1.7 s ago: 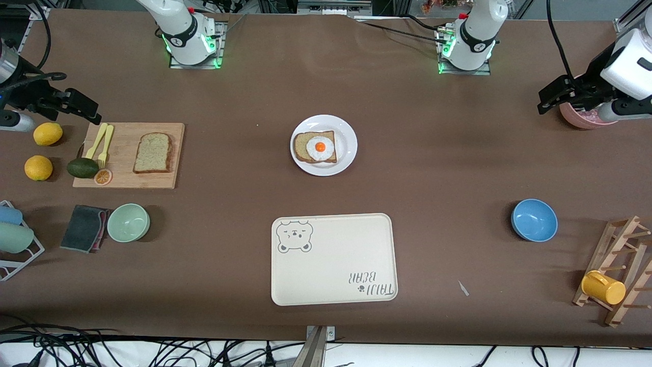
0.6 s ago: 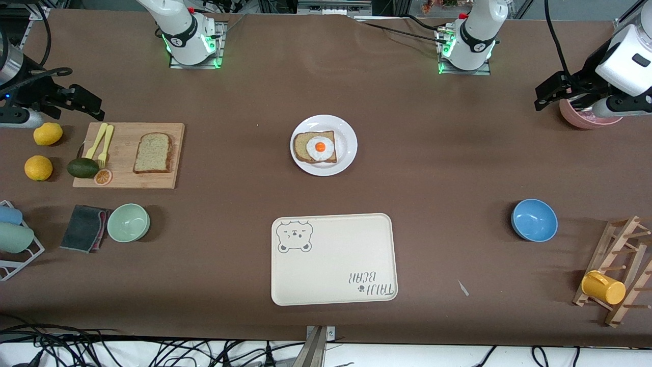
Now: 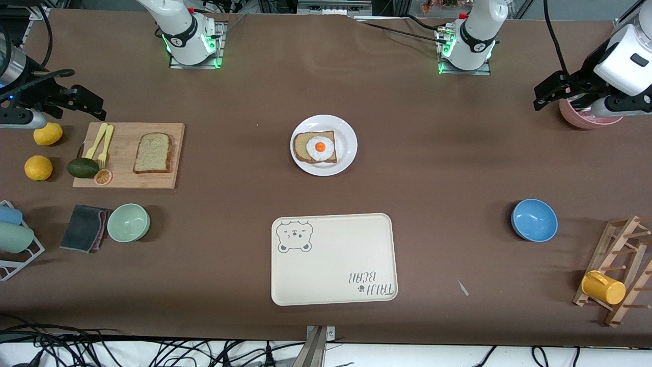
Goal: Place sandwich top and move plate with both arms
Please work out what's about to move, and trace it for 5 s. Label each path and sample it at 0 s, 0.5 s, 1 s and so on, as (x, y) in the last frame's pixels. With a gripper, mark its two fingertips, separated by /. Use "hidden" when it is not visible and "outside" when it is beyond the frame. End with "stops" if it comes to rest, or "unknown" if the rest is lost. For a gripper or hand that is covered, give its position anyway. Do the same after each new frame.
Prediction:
robot's right gripper: (63, 115)/(103, 117) (62, 117)/(102, 116) (70, 121)/(108, 121) (96, 138)/(128, 140) (124, 146)/(152, 150) (143, 153)/(167, 157) (155, 153)/(173, 156) (156, 151)/(172, 153) (158, 151)/(173, 153) (162, 152)/(169, 153) (165, 153)/(167, 153)

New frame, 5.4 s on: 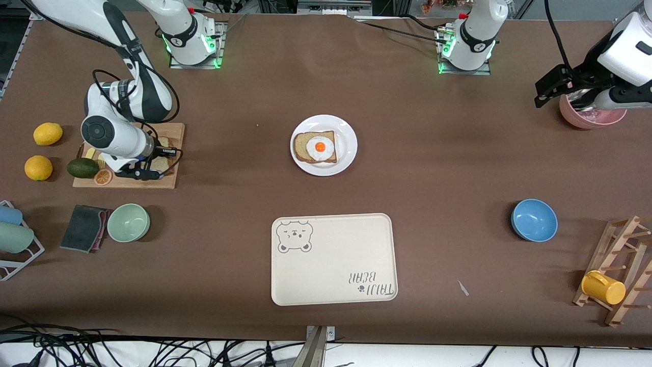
plain bread slice: (153, 153) (163, 156) (215, 156) (269, 156) (309, 154) (316, 151) stops
robot's right gripper: (165, 154)/(166, 154) (163, 155)/(165, 155) (228, 154)/(230, 155) (284, 152)/(286, 152) (325, 149)/(326, 150) (332, 134)/(334, 135) (324, 142)/(328, 143) (308, 147)/(333, 155) (252, 156)/(284, 167) (182, 165)/(216, 175) (103, 145)/(135, 159)

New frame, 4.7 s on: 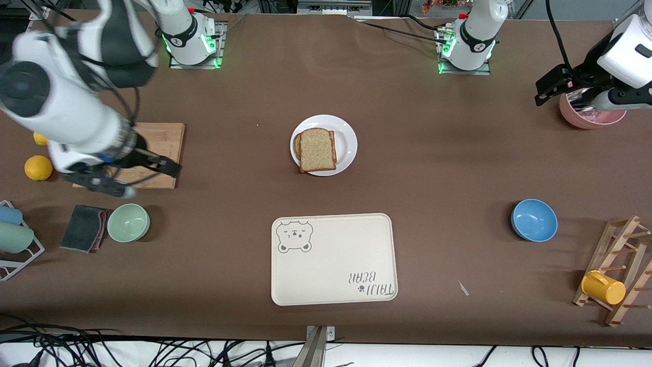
robot's left gripper: (538, 101)/(581, 99) (539, 108)/(580, 103) (530, 139)/(569, 133) (520, 155)/(556, 149) (491, 162)/(522, 158) (456, 154)/(481, 152) (431, 148)/(451, 149) (409, 140)/(427, 143) (380, 137)/(398, 141) (353, 145)/(372, 146) (347, 154)/(362, 154)
robot's right gripper: (138, 161)/(172, 173) (88, 136)/(121, 148) (76, 119)/(111, 130) (81, 119)/(115, 128) (80, 119)/(115, 127) (83, 115)/(119, 121) (85, 115)/(121, 120) (92, 117)/(128, 122) stops

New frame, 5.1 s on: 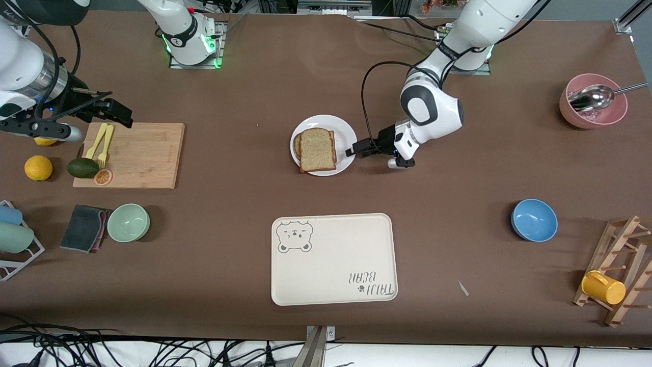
plain bread slice: (317, 150) (317, 150) (317, 150) (317, 150) (317, 150) (317, 148) (317, 143) (318, 141) (317, 154) (318, 172) (326, 199)
white round plate: (324, 145) (324, 145) (324, 145) (324, 145) (324, 145) (324, 145) (324, 147) (324, 150) (324, 163) (326, 181) (334, 208)
toast with fried egg: (316, 147) (316, 147) (316, 147) (316, 147) (316, 147) (316, 147) (315, 146) (315, 148) (314, 160) (315, 179) (323, 206)
robot's left gripper: (346, 154)/(361, 155) (346, 153)/(359, 157) (349, 145)/(361, 153) (345, 139)/(356, 148) (341, 137)/(349, 145) (343, 141)/(344, 143) (344, 143)/(345, 143) (346, 148)/(346, 148) (345, 157)/(345, 157) (348, 174)/(348, 175) (356, 198)/(356, 198)

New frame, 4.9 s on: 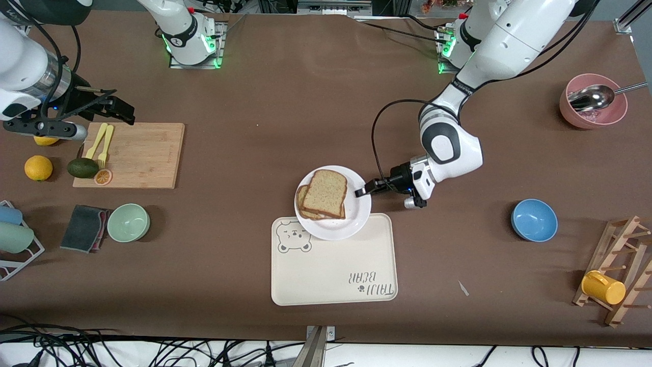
plain bread slice: (325, 194) (329, 223) (326, 243) (326, 252) stops
white round plate: (333, 203) (338, 231) (335, 250) (335, 259) stops
toast with fried egg: (322, 201) (326, 230) (323, 251) (323, 260) stops
robot's left gripper: (355, 194)/(356, 194) (360, 222)/(361, 221) (356, 239)/(356, 239) (355, 247)/(356, 246) (355, 251)/(365, 246) (374, 261)/(385, 252) (400, 263)/(414, 252) (439, 244)/(467, 237) (484, 227)/(516, 218) (527, 179)/(563, 168) (534, 134)/(572, 123)
robot's right gripper: (94, 117)/(131, 121) (94, 117)/(131, 121) (94, 117)/(131, 121) (90, 118)/(127, 121) (87, 118)/(124, 122) (81, 119)/(119, 122) (63, 122)/(100, 127) (61, 123)/(99, 127) (48, 123)/(88, 128) (55, 133)/(94, 137) (47, 132)/(86, 137)

